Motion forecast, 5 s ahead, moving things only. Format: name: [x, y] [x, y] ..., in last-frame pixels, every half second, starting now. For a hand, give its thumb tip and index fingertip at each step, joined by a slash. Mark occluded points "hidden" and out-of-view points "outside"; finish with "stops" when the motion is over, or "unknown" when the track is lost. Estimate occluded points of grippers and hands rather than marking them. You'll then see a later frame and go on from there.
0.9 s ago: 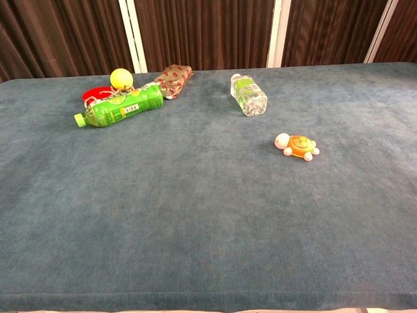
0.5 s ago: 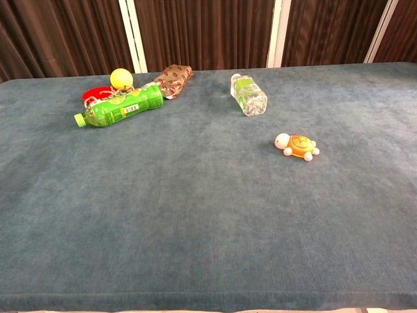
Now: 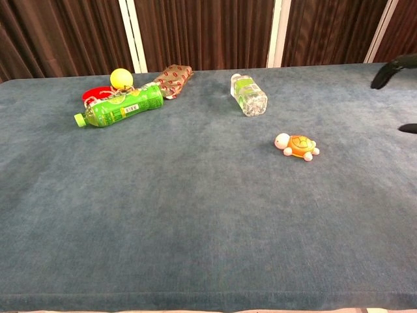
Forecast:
five-fingered robot hand: [399, 128]/[373, 87] [333, 128]/[318, 107] [323, 140]/[310, 121] [312, 152]/[300, 133] [304, 152]/[296, 138] [303, 152]/[297, 140] [305, 155]/[296, 141] [311, 167]/[290, 125] [311, 168]/[285, 115] [303, 166]/[288, 132] [298, 164]/[294, 143]

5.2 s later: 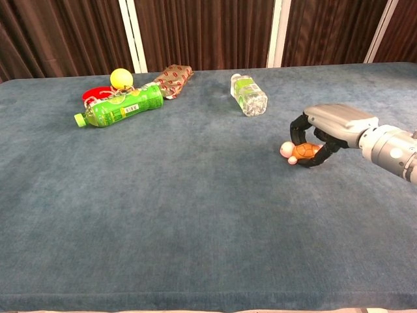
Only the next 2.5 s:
five-fingered robot hand: [298, 162]/[296, 144] [302, 162]/[300, 144] [310, 166]/[296, 131] [321, 173]/[289, 112] outside outside

